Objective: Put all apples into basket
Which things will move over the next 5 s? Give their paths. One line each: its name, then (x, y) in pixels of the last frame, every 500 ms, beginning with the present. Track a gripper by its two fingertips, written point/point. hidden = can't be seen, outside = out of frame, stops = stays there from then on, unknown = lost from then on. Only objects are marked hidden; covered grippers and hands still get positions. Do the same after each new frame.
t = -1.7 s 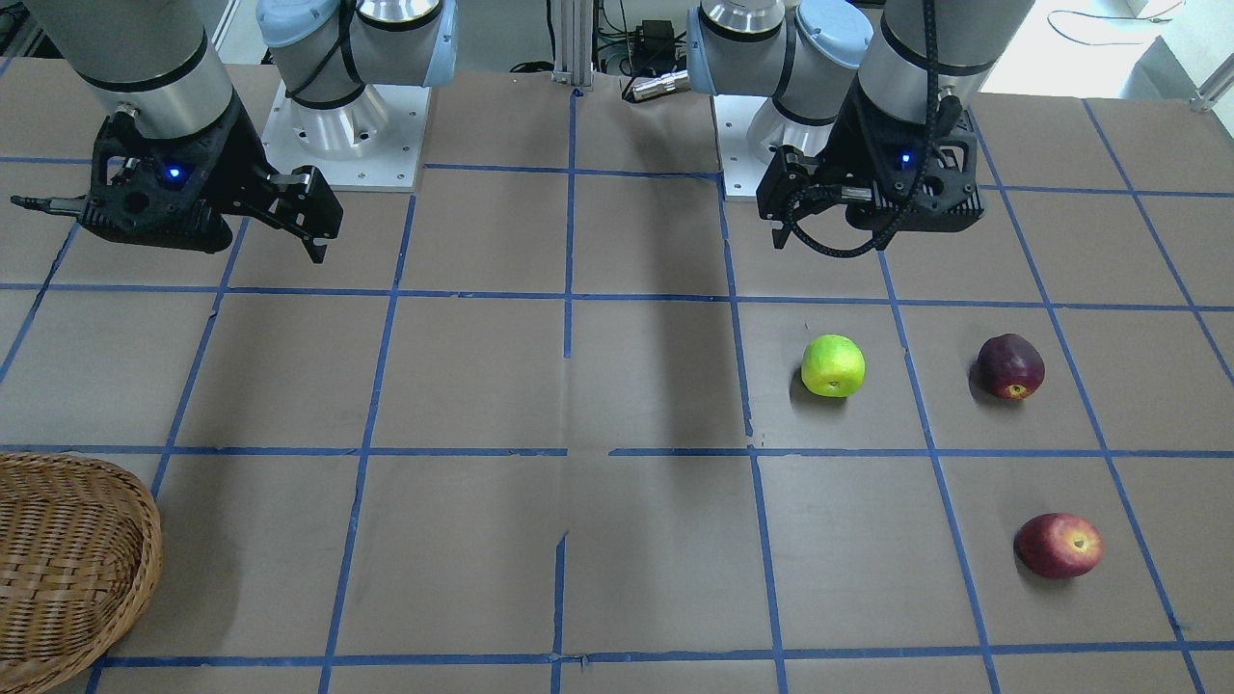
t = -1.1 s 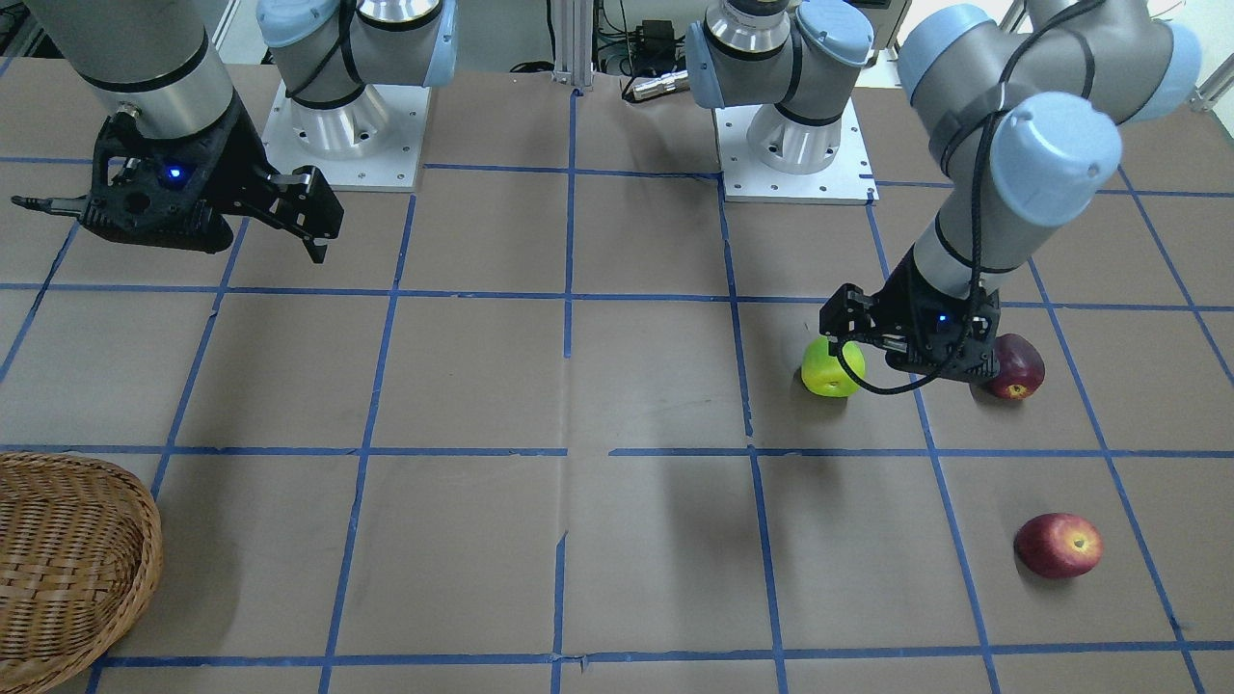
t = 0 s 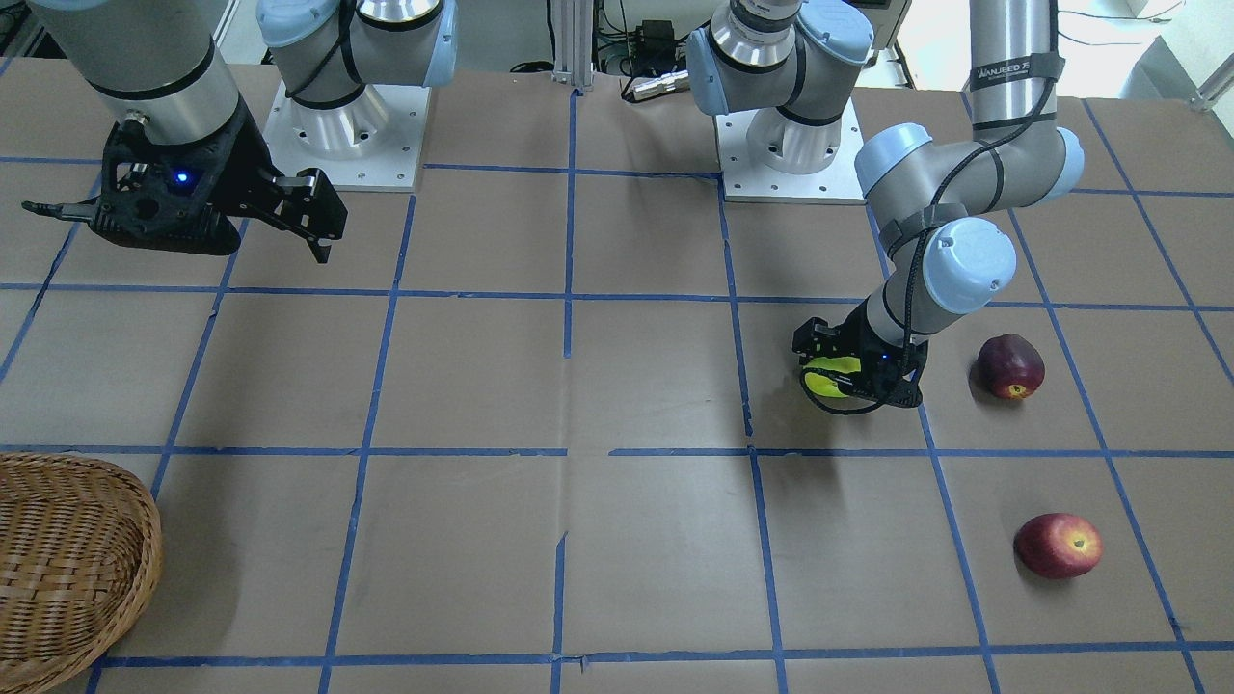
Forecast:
green apple: (833, 366) (772, 390) (710, 413) (632, 430) (581, 441) (578, 438) (577, 438) (577, 438) (577, 438) (577, 438) (414, 468)
dark purple apple: (1010, 366) (1010, 366) (1010, 366) (1010, 366) (1010, 366) (1010, 366) (1010, 366) (1010, 366) (1010, 366) (1010, 366) (951, 375)
robot's left gripper: (863, 372)/(803, 359) (850, 383)/(796, 382) (731, 397)/(679, 419) (608, 412)/(567, 447) (610, 418)/(562, 459) (737, 406)/(669, 433) (938, 382)/(856, 380) (1059, 373)/(983, 357) (1066, 374)/(1000, 359) (1028, 376)/(969, 359) (1031, 385)/(982, 373)
robot's right gripper: (323, 253)/(227, 244) (325, 254)/(230, 246) (325, 260)/(231, 251) (326, 278)/(233, 269) (341, 303)/(252, 296) (418, 346)/(333, 348) (542, 383)/(465, 400) (601, 393)/(532, 417) (606, 405)/(540, 428) (604, 408)/(546, 427) (577, 412)/(516, 429)

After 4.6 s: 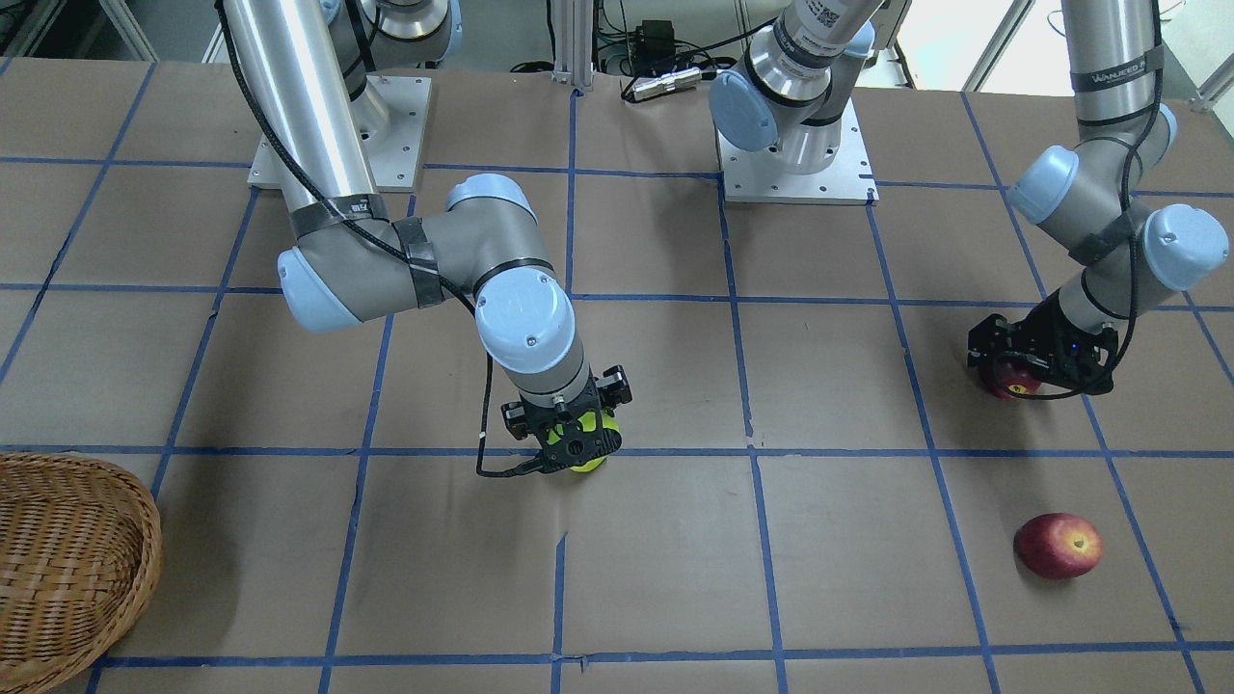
green apple: (577, 438) (360, 478) (144, 519) (31, 540) hidden hidden hidden hidden hidden hidden hidden
dark purple apple: (1010, 366) (932, 378) (853, 389) (778, 401) (707, 415) (637, 428) (594, 436) stops
robot's left gripper: (1027, 378)/(969, 362) (1033, 389)/(983, 379) (942, 399)/(887, 403) (732, 394)/(679, 415) (616, 421)/(572, 445) (621, 424)/(564, 455) (776, 427)/(699, 444) (1036, 485)/(948, 476) (1132, 564)/(1051, 548) (1109, 559)/(1038, 546) (1097, 561)/(1031, 548)
robot's right gripper: (605, 408)/(548, 427) (532, 429)/(467, 441) (216, 505)/(142, 493) (7, 528)/outside outside outside outside (87, 412)/outside (415, 402)/(323, 418) (576, 434)/(499, 455) (630, 435)/(560, 455)

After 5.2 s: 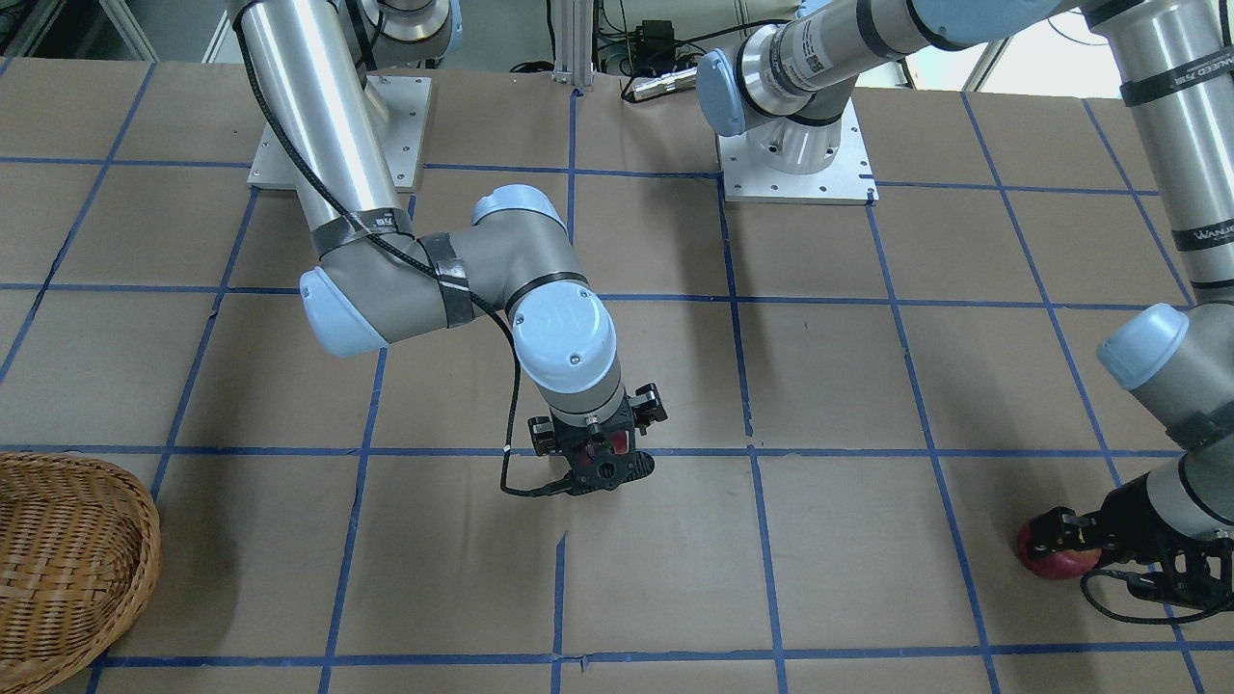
dark purple apple: (594, 436) (594, 436) (507, 452) (407, 471) hidden hidden hidden hidden (0, 551) stops
red apple: (1059, 546) (1007, 491) (883, 461) (749, 434) (662, 423) (578, 413) stops
robot's left gripper: (1086, 561)/(1028, 551) (1036, 505)/(984, 504) (918, 432)/(866, 442) (782, 427)/(732, 448) (621, 418)/(573, 443) (610, 407)/(549, 437) (675, 362)/(600, 383) (782, 279)/(696, 284) (822, 245)/(733, 246) (838, 255)/(746, 254) (844, 261)/(751, 257)
robot's right gripper: (637, 425)/(568, 443) (633, 411)/(568, 427) (622, 421)/(567, 434) (457, 448)/(387, 448) (144, 497)/(61, 493) (17, 537)/outside (1, 546)/outside outside (115, 423)/(8, 426) (361, 393)/(269, 392) (512, 399)/(433, 398)

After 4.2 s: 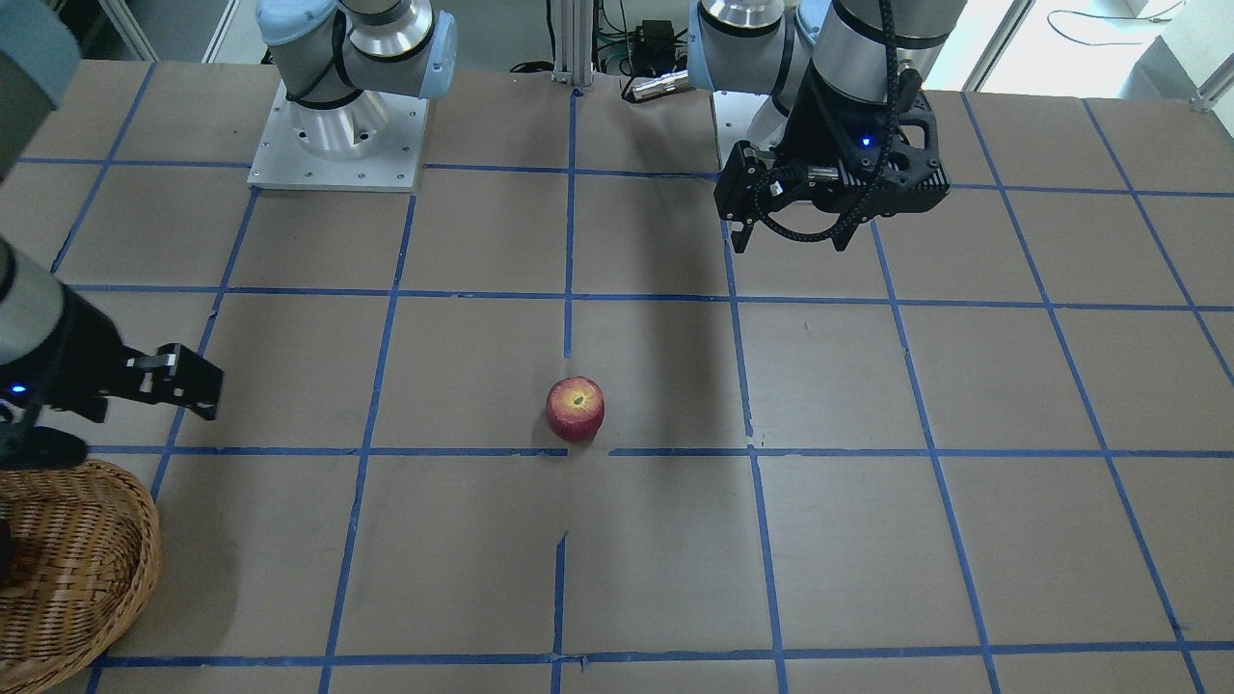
red apple: (575, 407) (575, 407) (575, 407) (575, 407) (575, 407) (482, 421) (301, 450) (121, 478) (66, 522) (62, 574) (58, 615)
robot's right gripper: (216, 406)/(115, 407) (436, 396)/(350, 394) (559, 404)/(485, 403) (609, 405)/(541, 402) (605, 397)/(541, 393) (585, 420)/(529, 420) (418, 424)/(355, 411) (166, 458)/(92, 448) (44, 513)/outside (40, 530)/outside (90, 443)/outside

